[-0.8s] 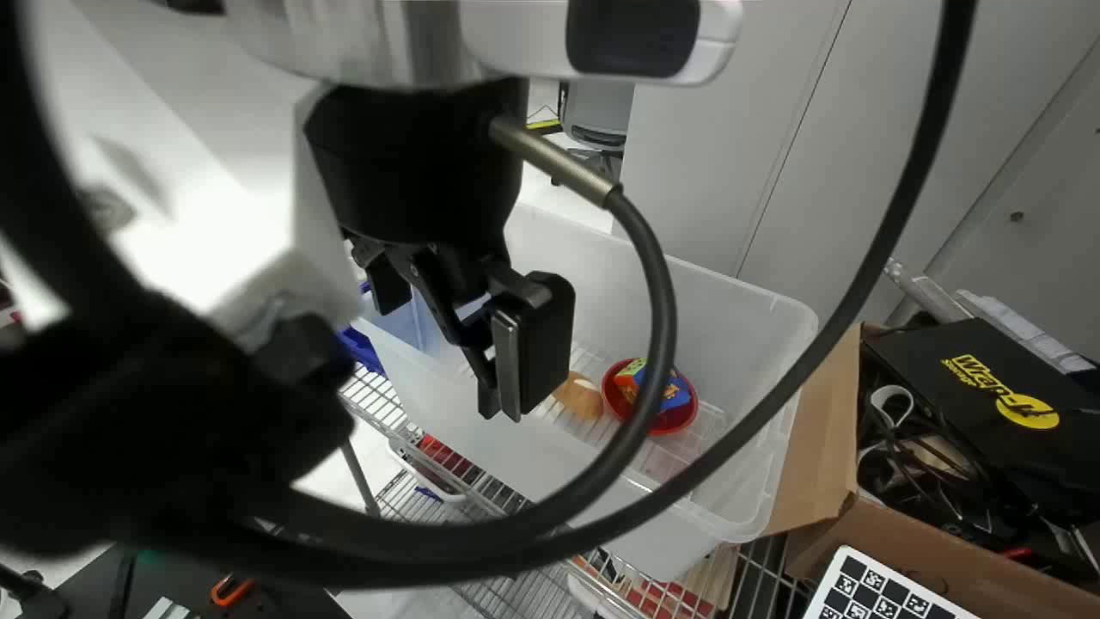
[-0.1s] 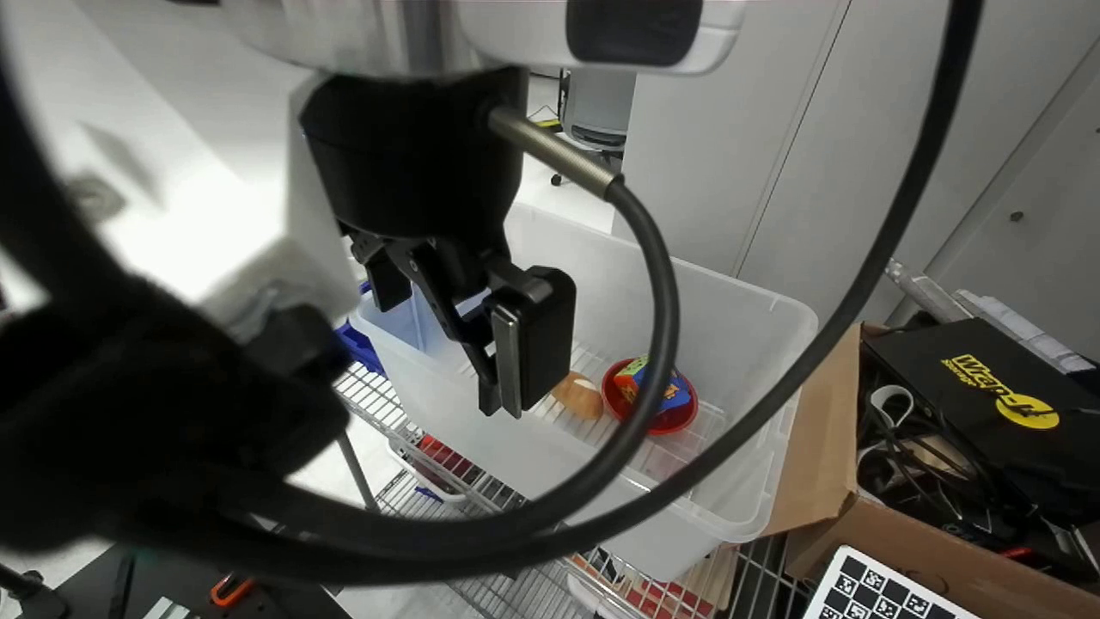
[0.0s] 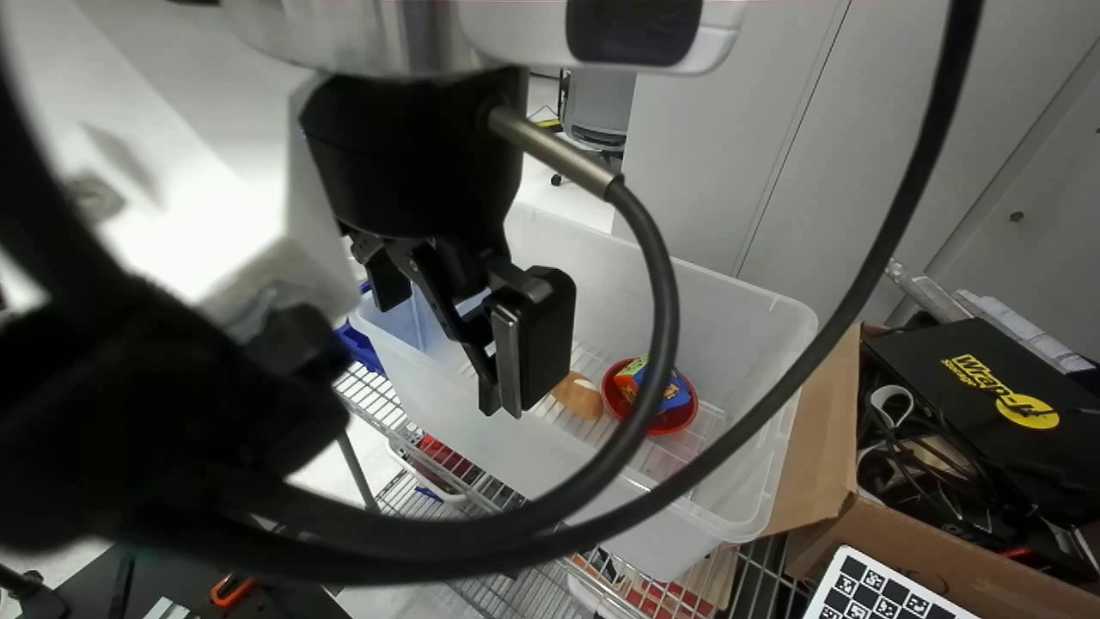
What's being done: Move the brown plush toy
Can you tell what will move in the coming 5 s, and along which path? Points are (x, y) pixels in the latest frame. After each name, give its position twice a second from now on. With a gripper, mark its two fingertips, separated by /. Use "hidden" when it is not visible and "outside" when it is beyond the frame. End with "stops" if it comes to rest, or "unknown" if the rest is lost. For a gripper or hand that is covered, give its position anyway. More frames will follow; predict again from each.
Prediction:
gripper: (498, 402)/(402, 310) (498, 399)/(407, 311) (546, 357)/(482, 293) (599, 358)/(554, 309) (619, 368)/(580, 327) (627, 389)/(588, 355) (606, 387)/(570, 356) (600, 391)/(565, 361) (589, 401)/(563, 377) (574, 392)/(566, 384) (561, 383)/(556, 378)

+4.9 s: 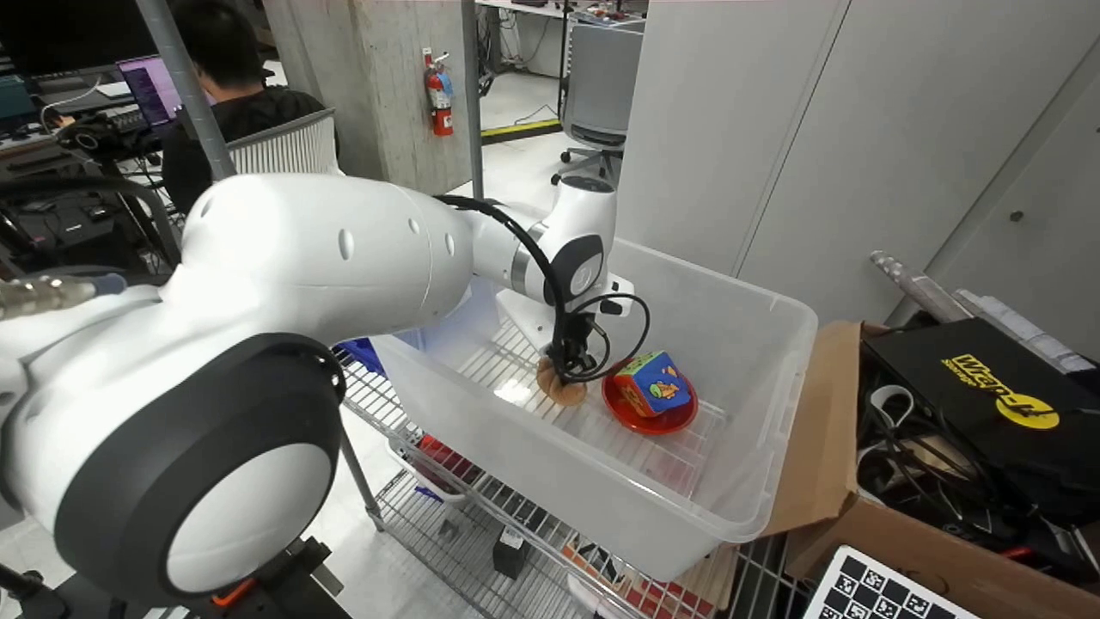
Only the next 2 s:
brown plush toy: (560, 380) (527, 381) (502, 383) stops
gripper: (565, 385)/(560, 380) (516, 369)/(511, 364) (506, 391)/(502, 386) (519, 393)/(502, 372) (543, 360)/(523, 330)

